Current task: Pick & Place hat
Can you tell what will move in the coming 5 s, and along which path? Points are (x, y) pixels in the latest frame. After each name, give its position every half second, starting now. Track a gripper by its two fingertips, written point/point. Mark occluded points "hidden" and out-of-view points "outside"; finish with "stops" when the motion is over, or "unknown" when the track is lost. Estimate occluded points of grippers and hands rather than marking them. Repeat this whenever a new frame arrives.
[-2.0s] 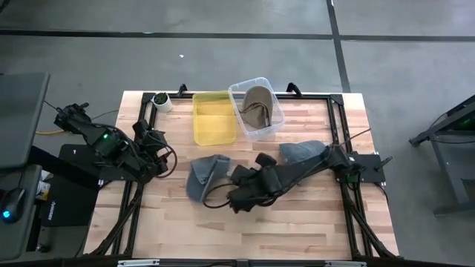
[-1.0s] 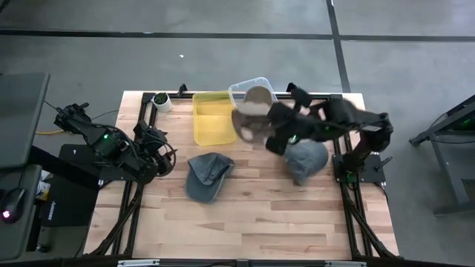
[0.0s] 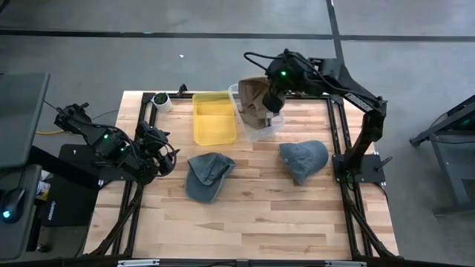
brown baseball cap: (255, 99) (255, 107) stops
robot's right gripper: (270, 83)/(270, 83) (264, 90)/(264, 89) (256, 93)/(257, 93) (259, 92)/(259, 92) (256, 96)/(257, 96) (255, 99)/(255, 99) (256, 100)/(256, 100) (256, 99)/(256, 99) (259, 96)/(259, 96) (257, 98)/(261, 94) (256, 96)/(261, 90)

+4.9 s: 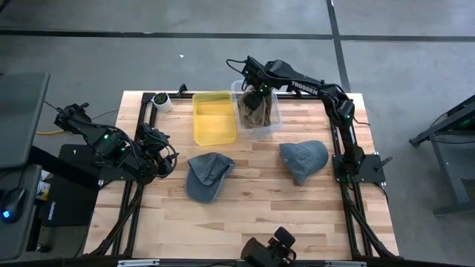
robot's right gripper: (256, 98)/(261, 93) (257, 92)/(262, 86) (251, 92)/(252, 91) (248, 107)/(248, 107) (256, 120)/(256, 120) (261, 135)/(261, 135) (285, 144)/(285, 144) (295, 156)/(295, 156) (285, 158)/(288, 156) (278, 167)/(281, 158) (298, 164)/(299, 154)

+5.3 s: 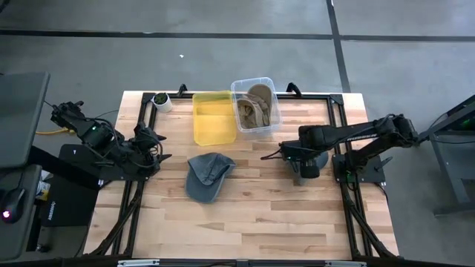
blue baseball cap: (304, 159) (305, 160) (306, 160) (307, 160) (301, 161) (295, 160) (286, 151) (277, 141) (272, 133) (267, 125) (261, 123)
robot's left gripper: (166, 139)/(172, 154) (166, 140)/(172, 154) (166, 140)/(172, 154) (165, 141)/(172, 155) (165, 142)/(172, 155) (168, 143)/(174, 156) (173, 143)/(180, 156) (189, 139)/(197, 150) (217, 127)/(222, 134) (240, 121)/(243, 123) (249, 118)/(252, 120)
robot's right gripper: (304, 160)/(304, 149) (306, 160)/(304, 150) (302, 160)/(301, 150) (302, 158)/(302, 155) (301, 161)/(301, 161) (294, 158)/(294, 158) (291, 149)/(291, 149) (281, 137)/(281, 137) (274, 127)/(274, 127) (270, 122)/(270, 122) (268, 119)/(268, 119)

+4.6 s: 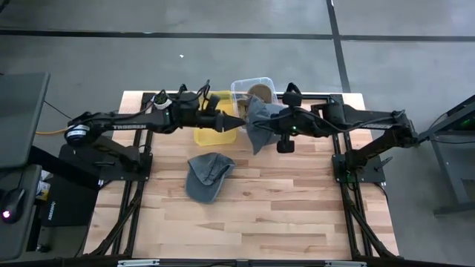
blue baseball cap: (266, 123) (260, 122) (254, 122) (249, 121) (246, 121) (246, 120) (246, 120) (240, 115) (233, 110) (226, 107) (219, 110)
robot's left gripper: (243, 120)/(245, 122) (251, 117)/(254, 118) (250, 116)/(254, 118) (250, 117)/(254, 118) (251, 117)/(253, 118) (251, 117)/(251, 117) (252, 117)/(252, 117) (252, 116)/(252, 116) (245, 107)/(245, 107) (227, 102)/(227, 102) (220, 106)/(220, 106)
robot's right gripper: (271, 121)/(271, 121) (266, 119)/(266, 119) (255, 121)/(255, 121) (250, 116)/(250, 116) (248, 118)/(248, 118) (249, 120)/(249, 120) (250, 123)/(251, 119) (261, 119)/(263, 110) (275, 119)/(278, 110) stops

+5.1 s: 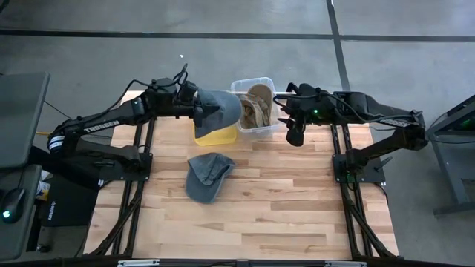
blue baseball cap: (217, 111) (212, 111) (207, 111) (201, 108) (208, 111) (211, 117) stops
robot's left gripper: (219, 107)/(219, 107) (212, 104)/(212, 104) (205, 107)/(205, 107) (208, 108)/(208, 108) (212, 110)/(212, 110) (214, 110)/(214, 110) (216, 131)/(216, 131) (218, 122)/(218, 122) (218, 116)/(218, 116) (218, 113)/(219, 120) (217, 112)/(218, 124)
robot's right gripper: (277, 120)/(280, 111) (277, 120)/(280, 111) (277, 119)/(279, 110) (280, 121)/(282, 112) (282, 119)/(285, 110) (283, 112)/(286, 104) (283, 109)/(288, 101) stops

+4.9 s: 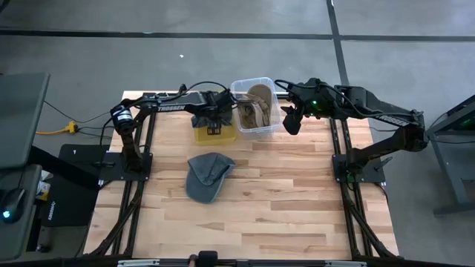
robot's left gripper: (217, 109)/(217, 122) (217, 115)/(218, 127) (218, 128)/(220, 138) (223, 136)/(225, 147) (214, 152)/(218, 163) (192, 169)/(199, 177) (186, 175)/(192, 183) stops
robot's right gripper: (280, 108)/(285, 101) (280, 108)/(285, 100) (280, 112)/(283, 104) (285, 126)/(286, 118) (278, 155)/(276, 146) (260, 166)/(258, 157) (246, 174)/(244, 166) (239, 173)/(238, 165) (236, 172)/(235, 161) (232, 171)/(231, 159) (229, 174)/(227, 163)

